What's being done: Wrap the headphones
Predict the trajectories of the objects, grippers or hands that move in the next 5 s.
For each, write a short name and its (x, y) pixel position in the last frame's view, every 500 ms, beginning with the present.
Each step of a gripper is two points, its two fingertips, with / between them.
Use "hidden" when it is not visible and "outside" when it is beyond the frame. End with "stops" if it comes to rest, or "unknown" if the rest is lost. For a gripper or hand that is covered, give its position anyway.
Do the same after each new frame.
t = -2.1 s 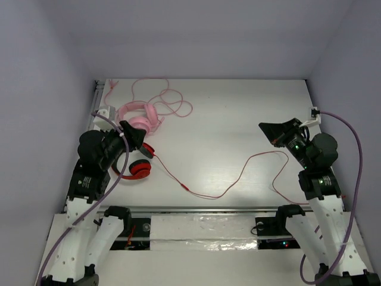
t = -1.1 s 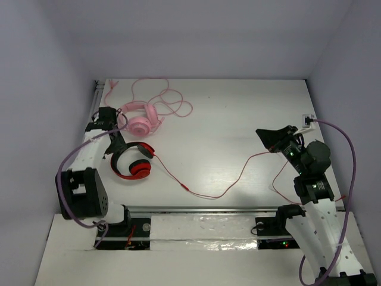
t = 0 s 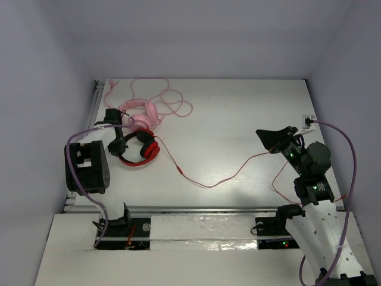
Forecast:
red and black headphones: (140, 147) (155, 150) (175, 154) (188, 139) (183, 110) (177, 101) (174, 98) (173, 99) (169, 98) (169, 97) (185, 122)
robot's left gripper: (119, 155)/(121, 155) (125, 155)/(130, 154) (147, 152)/(150, 152) (171, 140)/(173, 140) (176, 111)/(177, 111) (166, 103)/(167, 102) (160, 98)/(162, 97) (160, 97)/(161, 96) (160, 113)/(161, 111) (156, 105)/(157, 104) (155, 122)/(158, 121)
robot's right gripper: (257, 130)/(258, 130) (257, 130)/(259, 130) (254, 131)/(254, 131) (226, 143)/(233, 141) (214, 144)/(220, 141) (211, 148)/(212, 147) (208, 147)/(217, 142) (207, 150)/(207, 150) (197, 156)/(197, 156) (180, 183)/(180, 183) (183, 202)/(183, 202)

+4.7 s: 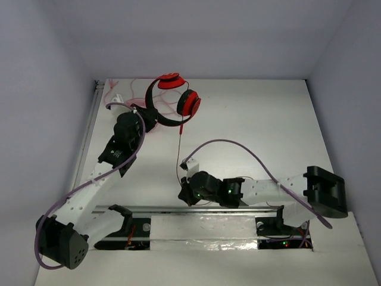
red and black headphones: (173, 99) (195, 142) (200, 167) (202, 181) (205, 185) (204, 181) (205, 170) (207, 153) (202, 130) (201, 117) (195, 106)
robot's left gripper: (154, 110)/(155, 109) (168, 141)/(170, 140) (175, 163)/(177, 163) (178, 171)/(180, 172) (187, 172)/(189, 173) (183, 163)/(185, 164) (185, 160)/(187, 161) (187, 142)/(189, 143) (179, 121)/(181, 121) (176, 113)/(179, 113) (170, 106)/(172, 105)
robot's right gripper: (178, 195)/(178, 195) (190, 194)/(190, 194) (204, 176)/(204, 176) (214, 163)/(214, 163) (221, 154)/(221, 154) (223, 150)/(223, 150) (214, 152)/(215, 151) (209, 162)/(211, 161) (201, 175)/(202, 174) (198, 185)/(199, 184) (185, 203)/(185, 203)

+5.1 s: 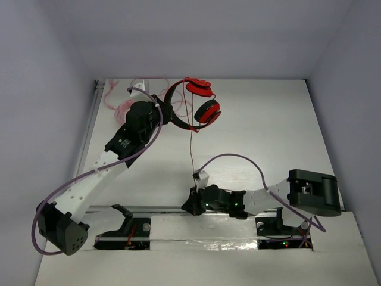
red and black headphones: (194, 104) (190, 130) (198, 166) (205, 185) (205, 179) (203, 165) (204, 151) (204, 141) (204, 135) (203, 131) (201, 120)
robot's left gripper: (168, 106)/(171, 105) (161, 132)/(164, 131) (175, 159)/(177, 160) (187, 172)/(189, 173) (187, 162)/(189, 163) (186, 150)/(188, 151) (190, 139)/(192, 140) (187, 124)/(189, 125) (187, 121)/(189, 122) (186, 116)/(188, 117) (184, 113)/(186, 113)
robot's right gripper: (181, 206)/(181, 206) (184, 213)/(184, 213) (207, 183)/(207, 183) (214, 167)/(214, 167) (227, 154)/(227, 154) (225, 151)/(225, 151) (211, 154)/(212, 153) (202, 161)/(203, 161) (199, 161)/(201, 160) (202, 156)/(204, 156) (199, 162)/(199, 162)

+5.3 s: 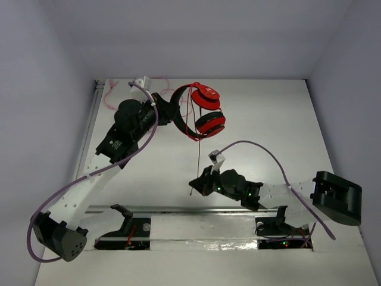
red and black headphones: (199, 111) (193, 124) (206, 157) (214, 172) (219, 180) (221, 190) (218, 192) (213, 192) (208, 197) (205, 205) (205, 209)
robot's left gripper: (176, 105)/(178, 105) (166, 119)/(168, 118) (182, 155)/(184, 155) (192, 171)/(195, 171) (199, 180)/(201, 180) (199, 185)/(202, 185) (199, 182)/(202, 183) (189, 178)/(191, 179) (188, 180)/(190, 182) (190, 182)/(192, 184) (190, 184)/(192, 186)
robot's right gripper: (189, 183)/(189, 183) (183, 197)/(183, 197) (191, 178)/(191, 178) (204, 161)/(204, 161) (209, 150)/(210, 150) (209, 149)/(211, 150) (203, 145)/(203, 145) (201, 155)/(202, 155) (205, 156)/(208, 152) (198, 172)/(198, 165) (199, 180)/(197, 172)

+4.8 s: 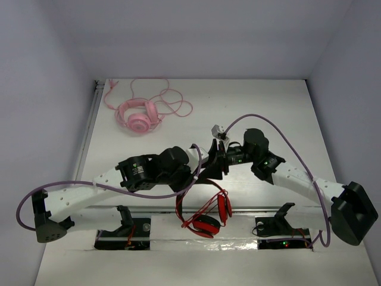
red and black headphones: (205, 208) (205, 209) (206, 209) (205, 202) (203, 191) (203, 184) (204, 182) (210, 176) (212, 183) (220, 182) (217, 163)
robot's left gripper: (189, 184)/(191, 186) (191, 184)/(193, 186) (192, 183)/(193, 185) (189, 178)/(191, 180) (184, 170)/(186, 172) (185, 163)/(187, 165) (187, 163)/(189, 164) (190, 162)/(192, 163) (188, 169)/(190, 170) (201, 170)/(203, 172) (195, 156)/(197, 156)
robot's right gripper: (198, 177)/(196, 169) (200, 182)/(196, 174) (199, 177)/(199, 177) (204, 172)/(204, 172) (214, 163)/(214, 163) (222, 160)/(222, 160) (220, 162)/(221, 160) (230, 156)/(233, 154) (241, 149)/(245, 149) (242, 148)/(246, 148) (239, 150)/(242, 150)

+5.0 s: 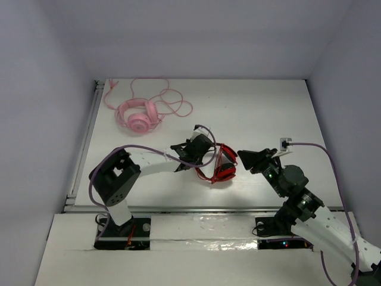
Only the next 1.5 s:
red and black headphones: (217, 163) (212, 161) (201, 163) (201, 163)
robot's left gripper: (195, 156)/(197, 156) (176, 154)/(192, 158) (163, 147)/(186, 149) (171, 132)/(183, 133)
robot's right gripper: (239, 150)/(242, 150) (238, 151)/(241, 151) (238, 150)/(242, 150) (247, 142)/(248, 142)

